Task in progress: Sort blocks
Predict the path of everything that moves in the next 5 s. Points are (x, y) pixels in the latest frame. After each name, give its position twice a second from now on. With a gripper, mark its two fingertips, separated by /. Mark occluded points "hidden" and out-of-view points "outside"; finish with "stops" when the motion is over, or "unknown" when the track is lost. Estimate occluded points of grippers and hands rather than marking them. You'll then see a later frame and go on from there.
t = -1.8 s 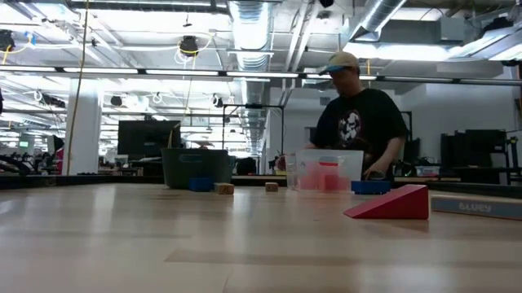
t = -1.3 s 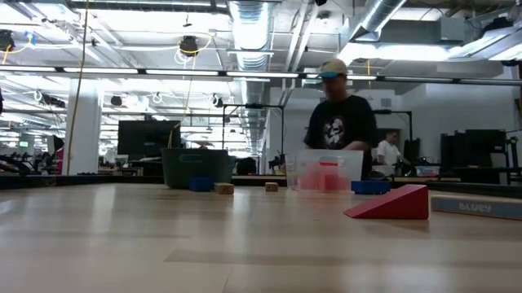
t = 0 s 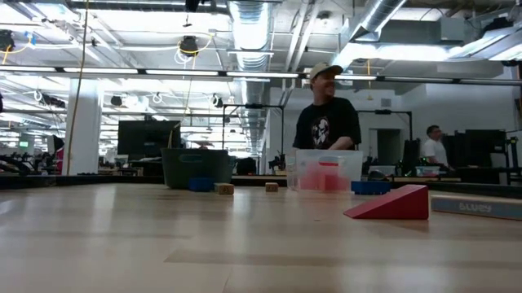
wooden Bluey block: (480, 207) (480, 207) (480, 207) (480, 207) (480, 207) (480, 207) (480, 207) (485, 207) (490, 206) (506, 141) hidden
robot's left gripper: outside outside outside (243, 4)/outside (243, 8)/outside (237, 26)/(249, 4) (214, 39)/(221, 15) (200, 24)/(204, 0) (197, 28)/(200, 5) (196, 26)/(197, 1) (198, 35)/(201, 17)
robot's right gripper: outside outside outside outside outside outside (447, 156)/(457, 161) (459, 202)/(466, 199) (465, 210)/(471, 207) (468, 162)/(470, 163) outside

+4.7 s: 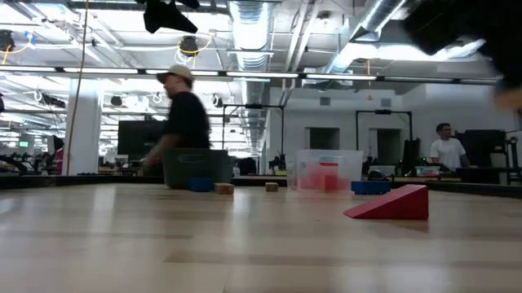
long blue block: (370, 187) (370, 187) (370, 187) (370, 187) (370, 187) (370, 187) (370, 187) (371, 188) (372, 188) (371, 183) (325, 119)
robot's left gripper: (197, 30)/(199, 8) (201, 34)/(204, 17) (203, 31)/(206, 15) (203, 31)/(206, 14) (194, 42)/(197, 25) (192, 44)/(196, 26) (186, 49)/(191, 31) (183, 52)/(189, 35) (180, 54)/(186, 37) (180, 54)/(186, 37) (189, 50)/(196, 29)
robot's right gripper: (515, 92)/(518, 95) outside outside outside (411, 94)/(421, 101) (375, 123)/(374, 128) (389, 166)/(384, 166) (379, 186)/(373, 184) (379, 187)/(374, 186) (380, 191)/(379, 191) (326, 107)/(327, 109)

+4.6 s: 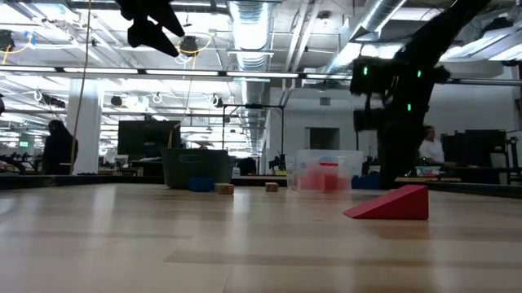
long blue block: (370, 182) (314, 103) (266, 35) (254, 11) (252, 6) (253, 20) (222, 87) hidden hidden hidden hidden
robot's left gripper: (179, 55)/(184, 37) (198, 47)/(206, 24) (236, 30)/(246, 7) (239, 23)/outside (243, 10)/outside (251, 13)/(255, 6) (225, 76)/(229, 73) (196, 146)/(201, 145) (201, 140)/(212, 135) (258, 124)/(273, 117) (265, 161)/(282, 155)
robot's right gripper: (383, 187)/(382, 187) (309, 88)/(310, 89) (268, 43)/(272, 43) (260, 22)/(264, 22) (257, 17)/(261, 17) (253, 17)/(259, 17) (262, 12)/(275, 11) (271, 14)/(285, 17) (280, 17)/(294, 21) outside/(325, 4) outside

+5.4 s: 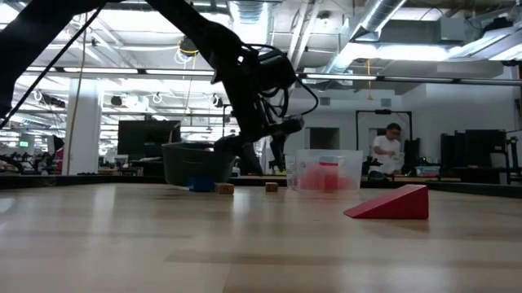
wooden block: (272, 187) (272, 187) (272, 187) (274, 187) (281, 187) stops
robot's left gripper: (264, 175)/(282, 171) (269, 167)/(287, 163) (261, 170)/(276, 170) (266, 176)/(277, 178) (271, 187)/(278, 189) (266, 166)/(272, 172) (275, 161)/(282, 167) (287, 174)/(293, 172) (286, 155)/(292, 159) (281, 180)/(285, 181) (287, 168)/(291, 172)

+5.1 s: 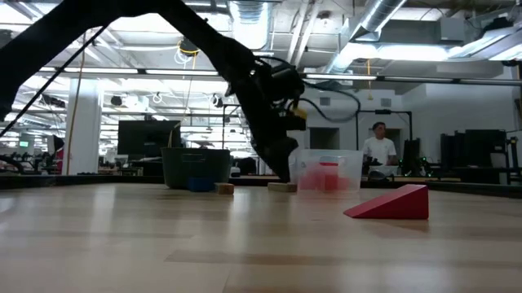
wooden block: (282, 187) (273, 189) (270, 190) (270, 190) (265, 190) (268, 166) (285, 118) hidden hidden hidden hidden
robot's left gripper: (283, 177)/(288, 181) (269, 172)/(271, 171) (276, 157)/(266, 159) (279, 177)/(262, 181) (270, 195)/(254, 198) (266, 189)/(257, 190) (286, 127)/(284, 124) (329, 21)/(331, 16) outside outside outside

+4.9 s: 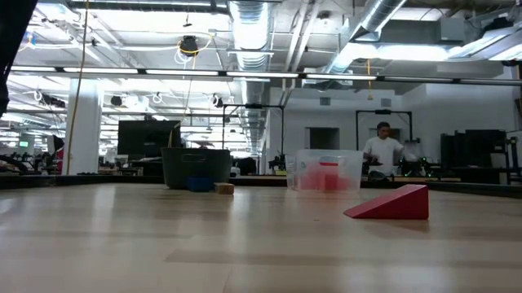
red wedge block: (395, 204) (395, 204) (395, 204) (395, 204) (395, 204) (395, 204) (395, 204) (395, 204) (394, 204) (359, 151) (308, 72)
robot's left gripper: outside outside outside (291, 42)/(290, 22) (287, 77)/(277, 54) (318, 84)/(309, 54) (381, 122)/(396, 99) (387, 155)/(413, 142) (408, 191)/(445, 192) (391, 199)/(402, 197) (235, 10)/outside

